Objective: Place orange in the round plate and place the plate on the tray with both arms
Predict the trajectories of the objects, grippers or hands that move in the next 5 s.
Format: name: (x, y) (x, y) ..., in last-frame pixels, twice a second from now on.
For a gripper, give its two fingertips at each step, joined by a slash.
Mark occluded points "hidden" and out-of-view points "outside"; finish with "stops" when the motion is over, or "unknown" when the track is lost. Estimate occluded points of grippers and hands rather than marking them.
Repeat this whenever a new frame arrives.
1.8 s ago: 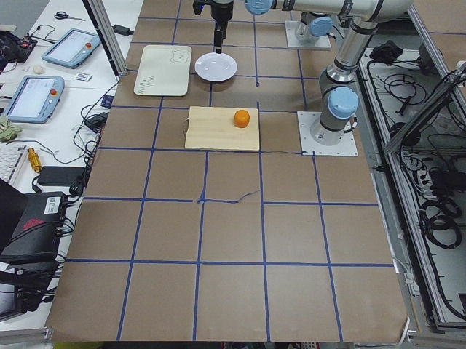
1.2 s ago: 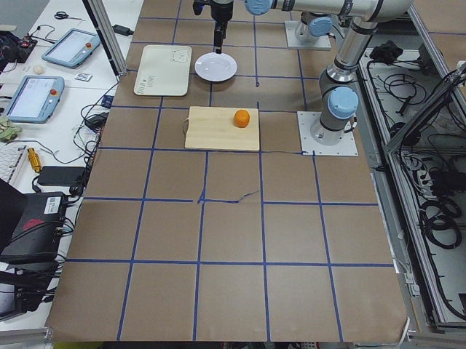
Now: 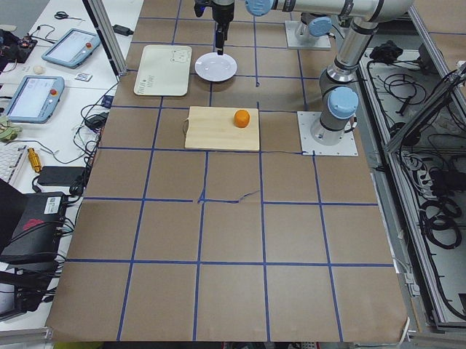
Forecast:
orange: (242, 119) (242, 119) (242, 119) (242, 119) (242, 119) (236, 111) (224, 92) (214, 73) (214, 64) stops
robot's left gripper: (221, 55)/(225, 41) (228, 62)/(232, 48) (232, 91)/(233, 76) (237, 117)/(238, 103) (239, 124)/(241, 111) (235, 122)/(236, 111) (219, 98)/(218, 87) (211, 76)/(210, 66) (212, 70)/(211, 60) (215, 70)/(214, 60) (207, 68)/(207, 55)

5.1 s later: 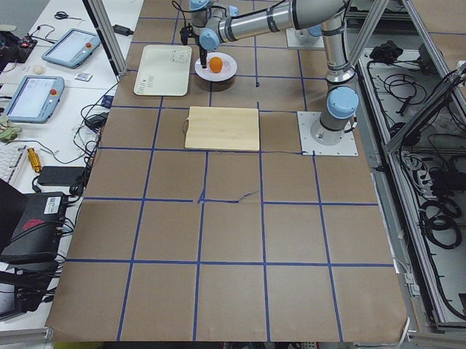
orange: (216, 65) (215, 65) (215, 65) (215, 65) (215, 65) (215, 65) (215, 65) (214, 65) (210, 64) (205, 65) (199, 66)
white round plate: (216, 67) (216, 67) (216, 67) (216, 67) (216, 67) (216, 67) (216, 66) (216, 66) (212, 65) (207, 62) (203, 57)
robot's left gripper: (206, 67)/(206, 55) (203, 72)/(205, 58) (208, 62)/(210, 48) (214, 53)/(217, 39) (220, 53)/(222, 38) stops
robot's right gripper: outside (208, 17)/(210, 12) (220, 48)/(222, 45) (223, 58)/(225, 55) (223, 60)/(225, 58) (222, 61)/(224, 59) (222, 62)/(223, 61) (219, 59)/(219, 59) (214, 56)/(215, 56) (212, 54)/(212, 54) (207, 47)/(207, 47)

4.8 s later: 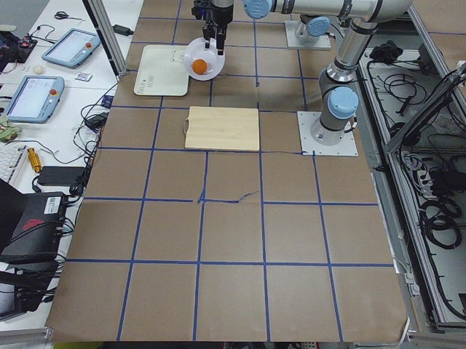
orange: (199, 67) (198, 63) (191, 62) (180, 63) (169, 65) stops
white round plate: (204, 59) (201, 54) (193, 53) (182, 53) (171, 54) (169, 58) (168, 61) (168, 64) stops
robot's right gripper: (208, 49)/(209, 49) (204, 43)/(205, 43) (201, 39)/(201, 39) (181, 33)/(181, 34) (172, 42)/(172, 42) (172, 44)/(172, 44) (170, 42)/(173, 44) (168, 27)/(173, 27) (192, 4)/outside outside outside

